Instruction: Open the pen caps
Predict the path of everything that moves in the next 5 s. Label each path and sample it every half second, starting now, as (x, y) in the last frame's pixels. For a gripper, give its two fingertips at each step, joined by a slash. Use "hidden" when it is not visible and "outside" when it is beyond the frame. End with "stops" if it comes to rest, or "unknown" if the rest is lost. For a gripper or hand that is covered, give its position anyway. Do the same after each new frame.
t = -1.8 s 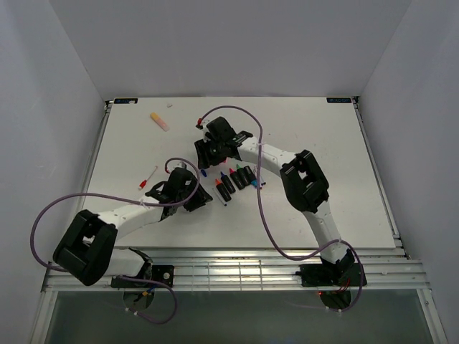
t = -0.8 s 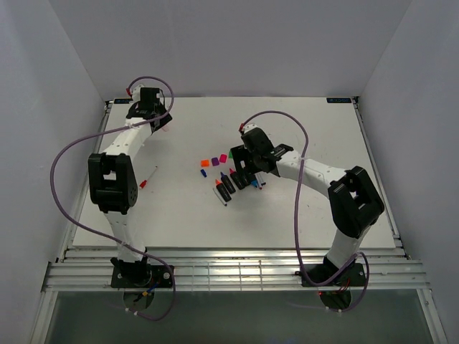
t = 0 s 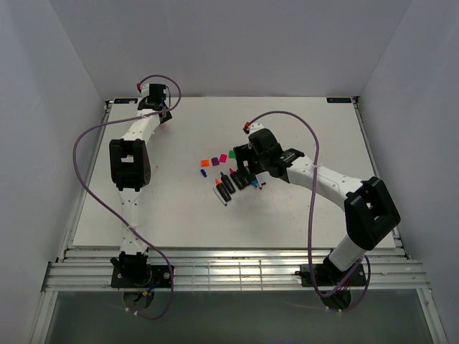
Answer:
peach highlighter body: (161, 124) hidden hidden (173, 137) (195, 153) (198, 169) (200, 177) (204, 179) (207, 181) (218, 186) (221, 187)
yellow-orange highlighter cap: hidden hidden hidden hidden (195, 142) (200, 156) (204, 164) (207, 166) (208, 170) (217, 174) (219, 174)
robot's left gripper: (153, 123)/(163, 119) (154, 128)/(163, 124) (155, 129)/(160, 127) (168, 129)/(173, 126) (195, 160)/(199, 158) (199, 174)/(203, 173) (200, 178)/(204, 177) (203, 179)/(207, 179) (203, 180)/(209, 180) (214, 189)/(221, 189) (223, 191)/(227, 191)
robot's right gripper: (240, 169)/(259, 163) (238, 168)/(258, 162) (240, 167)/(260, 161) (238, 170)/(257, 165) (231, 162)/(250, 158) (212, 156)/(229, 155) (204, 158)/(218, 161) (197, 162)/(209, 164) (197, 163)/(200, 164) (210, 171)/(211, 172) (208, 169)/(209, 169)

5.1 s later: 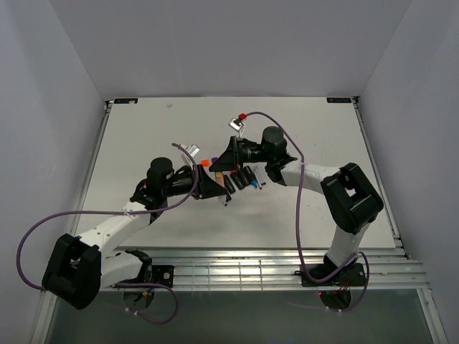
peach highlighter body: (221, 187) (217, 186) (206, 180) (201, 183) (212, 189) (206, 199) (202, 208) (204, 208) (216, 199) stops
yellow-orange highlighter cap: (219, 173) (216, 173) (204, 168) (199, 172) (211, 174) (201, 175) (194, 181) (197, 175) stops
robot's left gripper: (225, 191)/(227, 191) (221, 191)/(223, 191) (210, 185)/(213, 184) (201, 188)/(205, 186) (219, 193)/(221, 193) (214, 200)/(217, 199) (203, 214)/(206, 212) (205, 212)/(208, 210) (207, 209)/(214, 202) (192, 200)/(203, 192) (157, 186)/(167, 175)
robot's right gripper: (208, 168)/(208, 168) (207, 168)/(209, 168) (197, 163)/(201, 163) (188, 169)/(193, 168) (211, 167)/(213, 167) (199, 149)/(201, 148) (187, 180)/(190, 179) (189, 174)/(193, 172) (191, 173)/(195, 170) (187, 173)/(197, 166) (206, 144)/(219, 138)

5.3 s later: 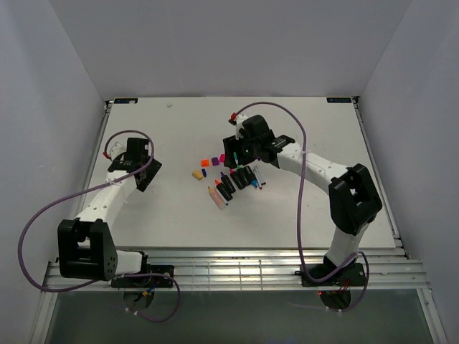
thin white pen with red tip: hidden (150, 176) (150, 176) (151, 178) (152, 185) (170, 179) (204, 176) (209, 180) hidden hidden hidden
small red pen cap: hidden (143, 184) (143, 184) (143, 185) (142, 188) (161, 174) (198, 166) hidden hidden (195, 168) (188, 177)
robot's left gripper: (146, 183)/(156, 169) (139, 188)/(143, 172) (140, 192)/(140, 176) (144, 192)/(143, 178) (141, 191)/(141, 187) (142, 180)/(143, 178) (198, 163)/(200, 162) (202, 170)/(203, 169) (201, 171)/(203, 170) (193, 166)/(195, 165) (185, 180)/(187, 179)
robot's right gripper: (225, 163)/(238, 158) (223, 166)/(236, 160) (224, 167)/(236, 162) (225, 168)/(237, 163) (227, 165)/(240, 160) (225, 171)/(237, 165) (214, 184)/(222, 177) (207, 184)/(214, 179) (203, 187)/(203, 186) (215, 186)/(216, 186) (204, 201)/(205, 201)

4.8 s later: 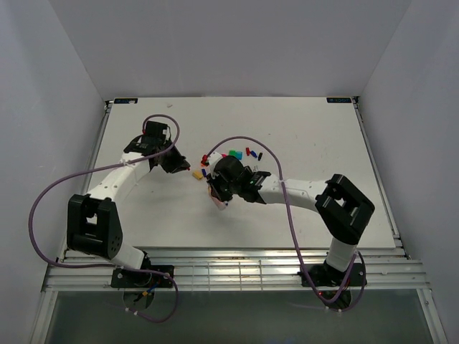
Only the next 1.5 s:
small red pen cap: (188, 168) (187, 186) stops
robot's left gripper: (187, 167)/(189, 166) (186, 185)/(188, 184) (184, 190)/(191, 185) (182, 185)/(194, 177)
robot's right gripper: (212, 194)/(213, 193) (206, 205)/(207, 205) (204, 204)/(209, 200) (205, 194)/(218, 184)

